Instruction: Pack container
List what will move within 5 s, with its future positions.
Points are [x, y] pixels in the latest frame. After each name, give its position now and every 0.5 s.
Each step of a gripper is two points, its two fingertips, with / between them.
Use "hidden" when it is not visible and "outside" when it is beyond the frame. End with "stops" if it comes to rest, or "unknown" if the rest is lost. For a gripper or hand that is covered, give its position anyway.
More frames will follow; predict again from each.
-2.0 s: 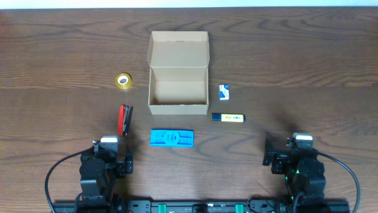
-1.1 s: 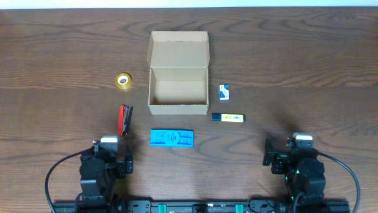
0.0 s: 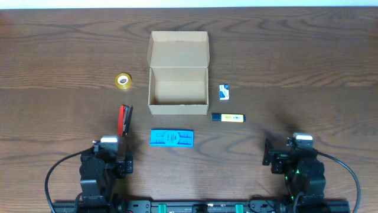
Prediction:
small blue and white staple box: [224, 92] [224, 92] [224, 92] [224, 92] [224, 92] [227, 92] [229, 86] [229, 76] hidden hidden [184, 94]
robot's right gripper: [267, 140]/[298, 142] [263, 116]/[293, 118] [239, 81]/[268, 82] [219, 81]/[246, 80] [218, 85]/[242, 84] [226, 90]/[232, 90] [229, 92]/[233, 92] [206, 65]/[211, 63] [181, 85]/[184, 83] [180, 88]/[186, 84] [178, 89]/[188, 83]

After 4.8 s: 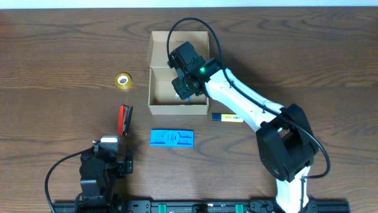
yellow highlighter with dark cap: [229, 118] [229, 118] [229, 118] [229, 118] [229, 118] [229, 118] [228, 114] [227, 107] [226, 100] [196, 87] [176, 84]
robot's right gripper: [178, 89]/[188, 83] [186, 89]/[200, 78] [223, 113]/[239, 100] [227, 130]/[244, 114] [226, 125]/[246, 107] [224, 124]/[243, 106] [227, 127]/[238, 115] [233, 127]/[236, 125] [233, 113]/[236, 110] [195, 87]/[198, 84] [181, 92]/[183, 89]

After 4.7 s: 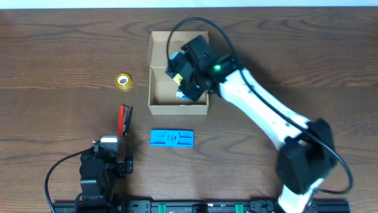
yellow highlighter with dark cap: [180, 81] [173, 86] [165, 90] [161, 93] stops
blue rectangular plastic case: [172, 138] [172, 138] [172, 138] [172, 138] [172, 138] [172, 138] [172, 138] [171, 137] [171, 137] [173, 120] [176, 99]
robot's right gripper: [184, 87]/[186, 84] [178, 93]/[184, 84] [174, 89]/[183, 76] [177, 141]/[179, 117] [181, 153]/[182, 130] [175, 153]/[174, 129] [176, 154]/[176, 130] [175, 152]/[176, 131] [176, 147]/[177, 136] [163, 121]/[165, 108] [178, 84]/[183, 72]

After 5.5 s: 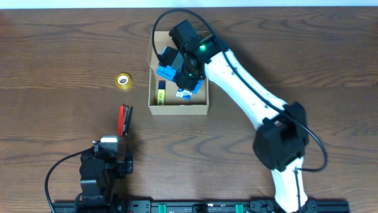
blue rectangular plastic case: [180, 78] [179, 81] [182, 89] [184, 93] stops
robot's left gripper: [97, 146]/[126, 147] [97, 146]/[126, 147] [97, 146]/[126, 147] [97, 146]/[126, 147] [97, 146]/[126, 147] [97, 146]/[126, 147] [97, 146]/[126, 147] [97, 146]/[126, 147] [97, 148]/[127, 149] [95, 116]/[127, 119] [106, 110]/[133, 113]
robot's right gripper: [180, 85]/[186, 74] [179, 87]/[184, 77] [180, 93]/[187, 81] [174, 100]/[186, 77] [197, 83]/[216, 53] [235, 135]/[261, 109] [254, 160]/[285, 142] [258, 157]/[290, 142] stops

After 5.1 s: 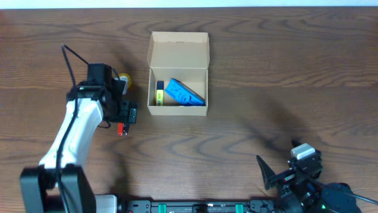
red and black stapler: [125, 120] [124, 120] [124, 118] [123, 110] hidden [166, 80] [166, 91] stops
robot's left gripper: [108, 114]/[134, 117] [112, 124]/[137, 126] [121, 122]/[128, 122] [116, 96]/[123, 97] [145, 59]/[152, 61] [168, 79]/[174, 81] [164, 88]/[176, 93] [159, 81]/[175, 86] [104, 69]/[133, 56] [109, 92]/[124, 70] [116, 101]/[124, 78]

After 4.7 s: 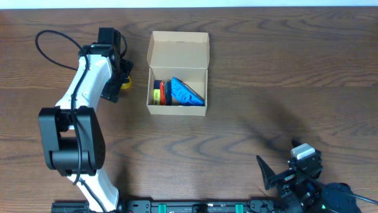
yellow tape roll: [123, 81] [123, 81] [123, 81] [123, 87] [123, 68] hidden hidden [160, 99] stops
robot's left gripper: [113, 97]/[124, 74] [116, 104]/[122, 80] [118, 105]/[123, 83] [122, 96]/[123, 91] [114, 71]/[115, 68] [159, 77]/[161, 75] [155, 92]/[165, 86] [152, 89]/[172, 76] [141, 71]/[167, 51] [138, 82]/[164, 63] [126, 82]/[149, 61]
robot's right gripper: [258, 156]/[290, 142] [258, 156]/[290, 142] [258, 156]/[290, 142] [258, 156]/[290, 142] [258, 156]/[290, 142] [258, 156]/[290, 142] [258, 156]/[290, 142] [258, 156]/[290, 142] [258, 156]/[290, 142] [262, 150]/[296, 137] [251, 104]/[288, 91]

